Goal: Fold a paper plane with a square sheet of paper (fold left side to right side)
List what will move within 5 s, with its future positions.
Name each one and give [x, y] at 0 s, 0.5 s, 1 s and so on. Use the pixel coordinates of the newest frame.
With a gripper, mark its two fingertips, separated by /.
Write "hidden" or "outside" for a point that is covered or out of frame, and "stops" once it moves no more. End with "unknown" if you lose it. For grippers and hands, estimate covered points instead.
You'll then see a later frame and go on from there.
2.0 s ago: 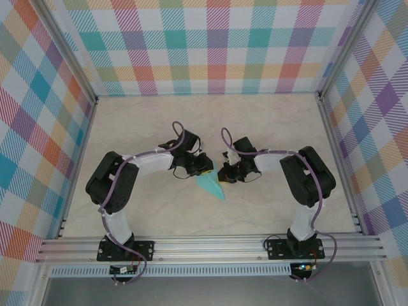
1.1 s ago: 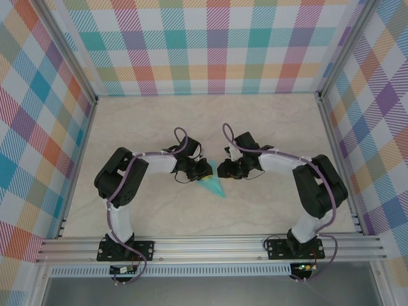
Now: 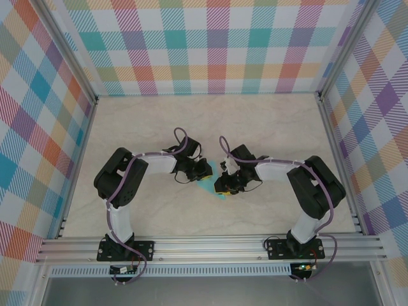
robot's left gripper: [210, 176]/[212, 176] [210, 176]/[212, 176] [210, 176]/[211, 176] [210, 176]/[211, 176] [210, 177]/[211, 177] [210, 178]/[212, 177] [210, 177]/[211, 177] [204, 173]/[205, 172] [191, 161]/[192, 160] [209, 180]/[210, 180] [219, 189]/[219, 189]
robot's right gripper: [215, 192]/[219, 193] [214, 194]/[218, 194] [215, 194]/[218, 195] [216, 195]/[219, 196] [219, 199]/[223, 199] [226, 205]/[230, 206] [221, 197]/[222, 197] stops

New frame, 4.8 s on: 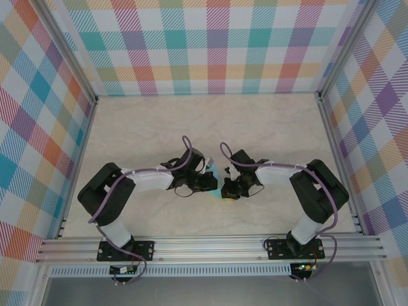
folded turquoise paper: [208, 179] [208, 179] [208, 179] [209, 179] [210, 180] [211, 180] [212, 180] [212, 180] [214, 156] [216, 133] [222, 136]
robot's left gripper: [217, 188]/[218, 188] [220, 189]/[220, 189] [219, 189]/[219, 189] [211, 176]/[211, 176] [201, 161]/[205, 160] [195, 171]/[202, 169] [204, 173]/[209, 171] [211, 168]/[213, 167] [211, 149]/[211, 149] [210, 119]/[210, 119] [217, 125]/[217, 125]
robot's right gripper: [223, 199]/[223, 199] [223, 199]/[223, 199] [223, 199]/[223, 199] [223, 199]/[223, 199] [220, 192]/[228, 192] [227, 176]/[245, 175] [232, 178]/[251, 177] [232, 174]/[248, 176] [231, 170]/[241, 173] [227, 165]/[232, 163] [224, 149]/[225, 146]

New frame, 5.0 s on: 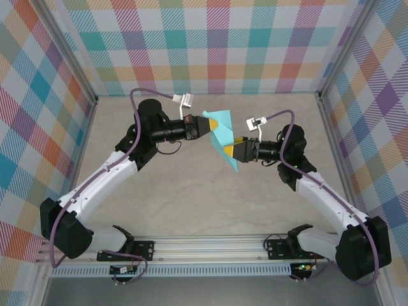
folded turquoise paper: [222, 136] [221, 142] [219, 152] [219, 160] [219, 169] [219, 173] [220, 174] [221, 175] [221, 178] [221, 181] [221, 182]
robot's left gripper: [217, 125]/[217, 125] [206, 133]/[215, 132] [151, 146]/[171, 143] [124, 152]/[146, 145] [125, 154]/[146, 148] [142, 155]/[162, 149] [188, 165]/[203, 160] [211, 166]/[220, 162] [220, 164]/[220, 164] [216, 169]/[216, 169] [217, 168]/[217, 168]
robot's right gripper: [224, 149]/[224, 146] [224, 150]/[224, 149] [221, 160]/[223, 159] [220, 167]/[221, 165] [220, 178]/[222, 171] [215, 188]/[229, 171] [236, 174]/[257, 171] [238, 173]/[253, 176] [240, 170]/[251, 176] [233, 169]/[239, 172] [226, 168]/[231, 170]

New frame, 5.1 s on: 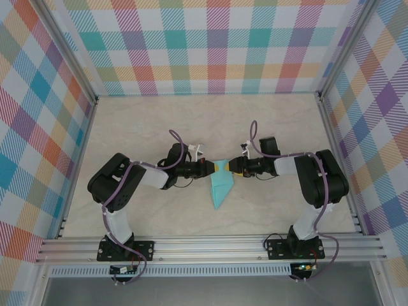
robot's left gripper: [217, 168]/[217, 168] [217, 169]/[217, 169] [206, 172]/[213, 171] [205, 183]/[216, 188] [216, 197]/[228, 205] [215, 198]/[223, 204] [212, 199]/[217, 203] [214, 201]/[214, 202] [215, 201]/[215, 201] [215, 195]/[215, 195] [218, 194]/[218, 194]
robot's right gripper: [225, 168]/[230, 171] [226, 170]/[228, 171] [228, 173]/[228, 173] [226, 175]/[226, 175] [225, 176]/[225, 176] [225, 176]/[225, 176] [224, 176]/[224, 176] [224, 176]/[225, 176] [237, 156]/[246, 160] [242, 176]/[254, 181] [227, 178]/[237, 182]

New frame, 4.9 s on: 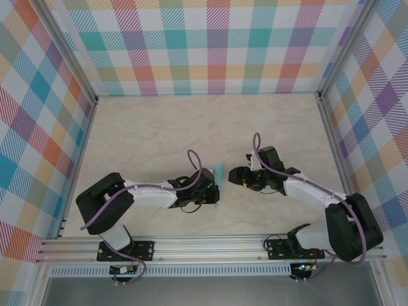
robot's left gripper: [217, 195]/[217, 195] [218, 193]/[218, 193] [218, 192]/[218, 192] [218, 193]/[218, 193] [217, 193]/[219, 193] [210, 184]/[215, 181] [207, 179]/[211, 176] [211, 178]/[214, 176] [212, 177]/[212, 177] stops
robot's right gripper: [229, 178]/[240, 183] [220, 180]/[229, 183] [218, 178]/[225, 181] [218, 177]/[225, 180] [218, 177]/[225, 181] [218, 177]/[225, 181] [218, 177]/[225, 181] [218, 177]/[225, 181] [217, 177]/[226, 180] [224, 172]/[232, 174] [223, 170]/[227, 172]

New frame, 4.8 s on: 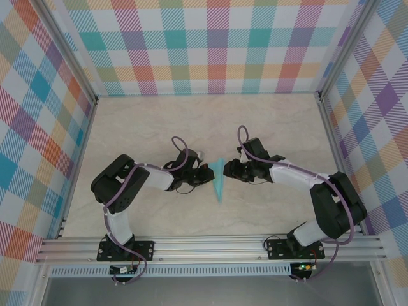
robot's left gripper: [214, 176]/[214, 176] [214, 176]/[214, 176] [214, 176]/[214, 176] [214, 176]/[214, 176] [214, 176]/[214, 176] [209, 174]/[212, 173] [217, 184]/[221, 184] [220, 190]/[224, 189] [219, 191]/[222, 191] stops
robot's right gripper: [225, 172]/[232, 175] [218, 168]/[221, 169] [214, 164]/[217, 166] [217, 168]/[219, 169] stops

